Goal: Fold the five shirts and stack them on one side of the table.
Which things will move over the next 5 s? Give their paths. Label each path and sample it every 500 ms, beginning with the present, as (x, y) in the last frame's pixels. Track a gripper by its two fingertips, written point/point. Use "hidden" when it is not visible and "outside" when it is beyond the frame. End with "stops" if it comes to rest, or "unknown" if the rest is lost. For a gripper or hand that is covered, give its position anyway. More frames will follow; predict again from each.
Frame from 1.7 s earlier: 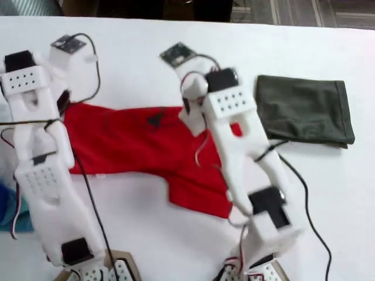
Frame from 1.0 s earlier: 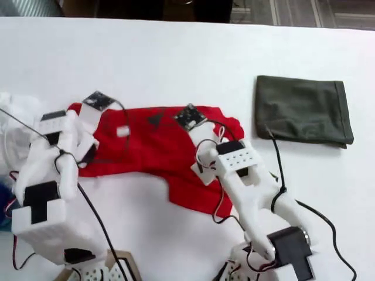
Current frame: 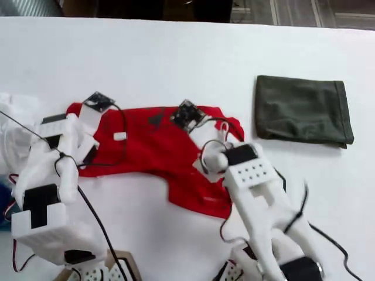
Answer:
red shirt: (159, 147) (159, 147) (159, 147) (159, 147) (159, 147) (159, 147) (159, 146) (155, 143) (152, 140) stops
right gripper: (206, 172)/(210, 169) (193, 186)/(197, 183) (190, 197)/(195, 193) (193, 205)/(203, 198) (192, 211)/(207, 198) (193, 212)/(197, 208) (194, 191)/(199, 188) (194, 162)/(198, 159) (195, 132)/(199, 130) (194, 123)/(201, 120) (192, 125)/(202, 121)

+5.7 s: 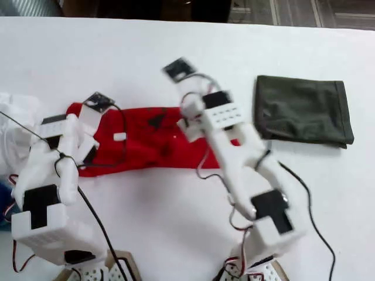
red shirt: (151, 140) (151, 140) (151, 140) (151, 140) (151, 140) (154, 140) (154, 141) (152, 142) (177, 140) (188, 139) (190, 137)
left gripper: (88, 165)/(84, 166) (88, 165)/(83, 166) (87, 166)/(83, 166) (79, 153)/(64, 149) (77, 145)/(57, 139) (82, 148)/(64, 142) (77, 146)/(73, 144) (81, 140)/(77, 139) (165, 131)/(162, 128) (207, 129)/(204, 126) (225, 124)/(216, 116)
right gripper: (189, 128)/(203, 123) (206, 138)/(217, 134) (223, 148)/(231, 146) (239, 160)/(246, 159) (257, 187)/(264, 187) (263, 188)/(270, 189) (274, 201)/(279, 203) (273, 209)/(277, 212) (272, 212)/(277, 215) stops

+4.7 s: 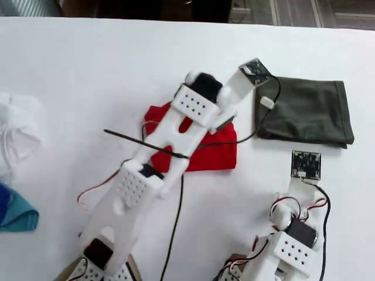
left gripper: (220, 130)/(216, 127) (229, 120)/(216, 108) (127, 131)/(116, 126) (47, 153)/(40, 153) (58, 204)/(53, 206) (59, 205)/(54, 207) stops
right gripper: (272, 212)/(277, 215) (272, 212)/(277, 215) (261, 196)/(267, 197) (237, 173)/(244, 171) (174, 130)/(183, 126) (177, 127)/(187, 123) (179, 125)/(191, 119) (187, 136)/(199, 131) (198, 146)/(210, 142) (219, 154)/(231, 150) (219, 153)/(231, 150)

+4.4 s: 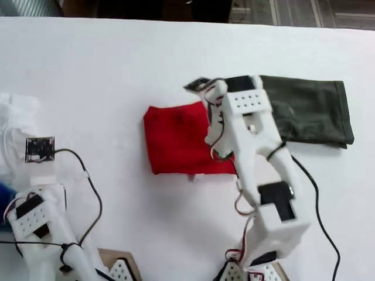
right gripper: (219, 154)/(231, 150) (219, 154)/(231, 150) (220, 153)/(231, 149) (220, 153)/(231, 149) (219, 154)/(231, 151) (224, 152)/(235, 149) (225, 159)/(235, 156) (224, 162)/(235, 159) (227, 157)/(237, 155) (229, 163)/(238, 160) (221, 161)/(231, 157)

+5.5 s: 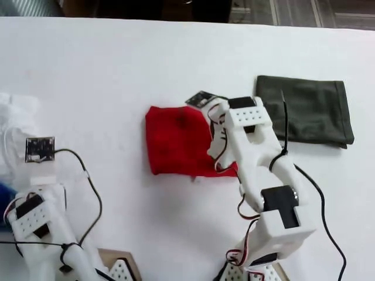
red shirt: (193, 142) (194, 142) (195, 142) (195, 142) (195, 142) (199, 139) (203, 137) stops
left gripper: (60, 206)/(55, 208) (60, 206)/(55, 208) (60, 206)/(55, 208) (60, 206)/(55, 208) (60, 206)/(55, 208) (90, 173)/(86, 173) (121, 139)/(116, 139) (143, 118)/(138, 117) (151, 116)/(146, 114) (159, 113)/(154, 112) (172, 113)/(168, 112)
right gripper: (221, 167)/(231, 164) (225, 169)/(235, 166) (229, 171)/(239, 168) (225, 156)/(235, 153) (209, 118)/(221, 115) (226, 120)/(238, 117) (243, 122)/(254, 120) (252, 128)/(263, 126) (250, 139)/(261, 137) (248, 150)/(259, 148) (254, 142)/(266, 142)

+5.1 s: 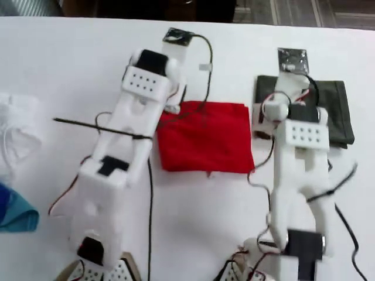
red shirt: (204, 137) (204, 137) (203, 137) (202, 138) (202, 138) (202, 138) (201, 138) (199, 138) stops
left gripper: (176, 114)/(172, 112) (175, 142)/(170, 141) (172, 162)/(167, 161) (163, 161)/(158, 159) (151, 153)/(146, 151) (144, 152)/(139, 150) (137, 151)/(132, 150) stops
right gripper: (258, 135)/(270, 136) (242, 124)/(256, 124) (232, 120)/(247, 119) (232, 120)/(248, 119) (234, 119)/(250, 118) (233, 131)/(248, 130) (232, 143)/(247, 141) (229, 145)/(244, 143) (226, 144)/(241, 142) (223, 141)/(238, 139) (221, 139)/(236, 136)

